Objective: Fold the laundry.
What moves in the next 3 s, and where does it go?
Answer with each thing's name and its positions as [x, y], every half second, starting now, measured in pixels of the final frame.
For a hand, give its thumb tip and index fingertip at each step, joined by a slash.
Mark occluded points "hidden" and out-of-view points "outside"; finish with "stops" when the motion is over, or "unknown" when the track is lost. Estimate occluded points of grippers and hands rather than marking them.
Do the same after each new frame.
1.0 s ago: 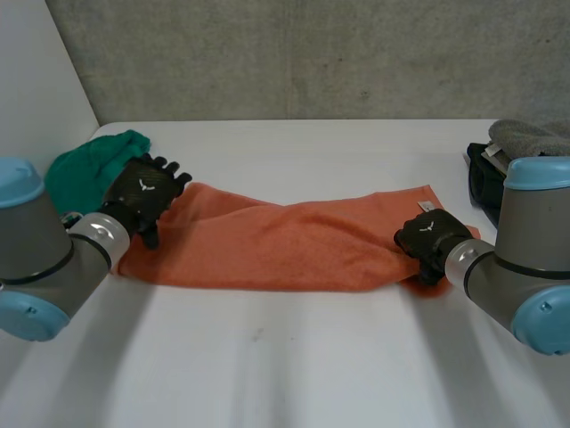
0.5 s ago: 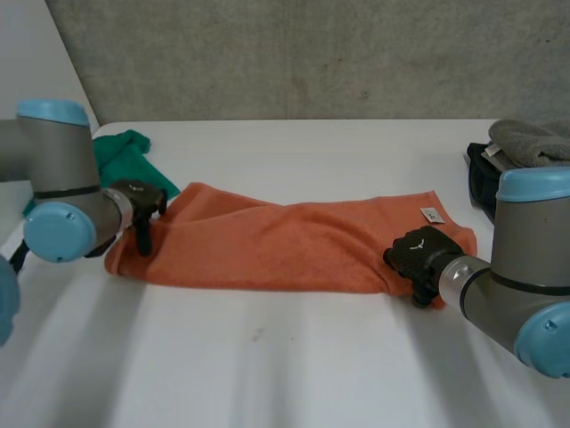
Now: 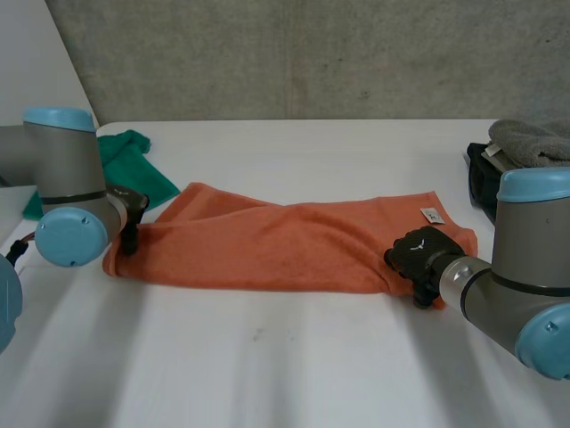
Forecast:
orange towel: [294, 243] [292, 237] [291, 223] [290, 209] [289, 195] [304, 220] [316, 239]
left robot hand: [129, 253]/[139, 225] [138, 155]/[148, 137] [133, 160]/[142, 141] [128, 164]/[136, 146] [123, 169]/[130, 150] [110, 227]/[122, 208] [100, 274]/[116, 254]
right robot hand: [421, 306]/[391, 265] [438, 340]/[373, 275] [434, 307]/[387, 257] [430, 275]/[400, 239] [427, 243]/[413, 221] [486, 271]/[468, 247] [533, 293]/[511, 267]

